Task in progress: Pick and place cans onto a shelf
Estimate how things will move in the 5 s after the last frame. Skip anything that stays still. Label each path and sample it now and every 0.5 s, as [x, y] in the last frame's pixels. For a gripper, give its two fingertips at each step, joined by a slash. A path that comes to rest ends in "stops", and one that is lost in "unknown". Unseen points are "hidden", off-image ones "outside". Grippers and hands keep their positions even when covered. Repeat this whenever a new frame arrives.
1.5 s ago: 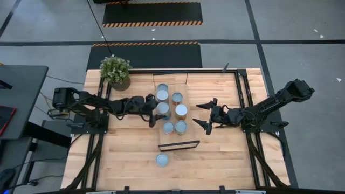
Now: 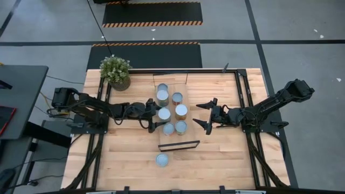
robot's left gripper: [164, 109]/[166, 122] [162, 105]/[164, 118] [155, 103]/[158, 116] [156, 105]/[160, 117] [155, 101]/[159, 114] [152, 96]/[157, 109] [150, 89]/[156, 101] [147, 83]/[154, 94] [144, 78]/[151, 89] [142, 78]/[150, 88] [149, 99]/[152, 111]
robot's right gripper: [192, 119]/[196, 105] [192, 119]/[196, 105] [192, 119]/[196, 105] [192, 119]/[196, 106] [190, 117]/[195, 103] [191, 110]/[194, 97] [190, 97]/[194, 85] [190, 91]/[194, 79] [187, 86]/[192, 74] [185, 85]/[190, 73] [185, 94]/[188, 81]

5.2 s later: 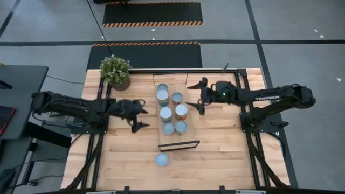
tin can with pale blue lid: [162, 160] [162, 160] [162, 160] [162, 160] [167, 163] [168, 163] [168, 163] [168, 167] [168, 167] [170, 164] [170, 164]
robot's left gripper: [148, 113]/[149, 124] [144, 136]/[145, 149] [149, 159]/[148, 174] [152, 160]/[153, 175] [163, 158]/[164, 173] [164, 158]/[165, 173] [166, 157]/[167, 172] [166, 160]/[165, 176] [162, 157]/[162, 173] [163, 153]/[165, 168] [163, 152]/[165, 167]
robot's right gripper: [185, 102]/[187, 88] [187, 121]/[190, 105] [190, 140]/[191, 123] [192, 156]/[193, 138] [185, 164]/[186, 146] [185, 166]/[186, 149] [184, 174]/[184, 157] [178, 180]/[177, 164] [177, 178]/[177, 162] [173, 173]/[173, 157] [171, 170]/[171, 156]

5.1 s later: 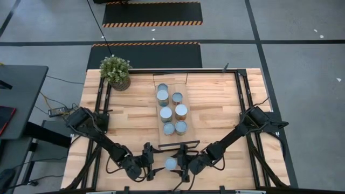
tin can with pale blue lid: [170, 164] [170, 147] [169, 131] [166, 122] [166, 122] [167, 124] [167, 126] [167, 126] [167, 127] [165, 129] [162, 134]
robot's left gripper: [163, 153]/[165, 168] [153, 158]/[153, 175] [148, 150]/[150, 167] [147, 128]/[151, 143] [152, 127]/[154, 141] [160, 120]/[162, 135] [164, 119]/[165, 134] [165, 121]/[166, 132] [165, 122]/[166, 131] [165, 123]/[165, 132] [159, 130]/[159, 140]
robot's right gripper: [170, 171]/[170, 158] [169, 174]/[169, 159] [167, 138]/[166, 124] [166, 127]/[163, 115] [168, 128]/[164, 117] [168, 129]/[165, 118] [168, 131]/[165, 119] [168, 133]/[164, 121] [168, 134]/[165, 121] [171, 134]/[167, 118] [174, 135]/[171, 118]

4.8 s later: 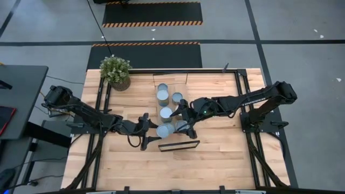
tin can with pale blue lid: [163, 132] [161, 136] [158, 140] [161, 139] [163, 139] [164, 138] [164, 138] [164, 138] [167, 138] stops
robot's left gripper: [161, 128]/[161, 137] [159, 129]/[158, 138] [158, 136]/[156, 145] [159, 135]/[157, 145] [162, 135]/[161, 145] [164, 133]/[163, 146] [160, 132]/[159, 145] [157, 127]/[158, 140] [159, 126]/[161, 139] [160, 124]/[163, 138] [153, 121]/[155, 135]

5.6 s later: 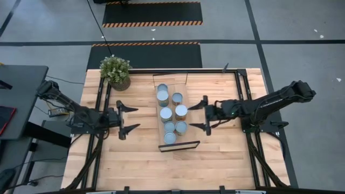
robot's left gripper: [139, 110]/[140, 124] [139, 109]/[140, 122] [130, 103]/[132, 114] [130, 99]/[132, 105] stops
robot's right gripper: [188, 124]/[187, 110] [200, 113]/[201, 100] [211, 107]/[213, 95] [213, 100]/[215, 89] [213, 94]/[217, 85] [214, 91]/[220, 83] stops

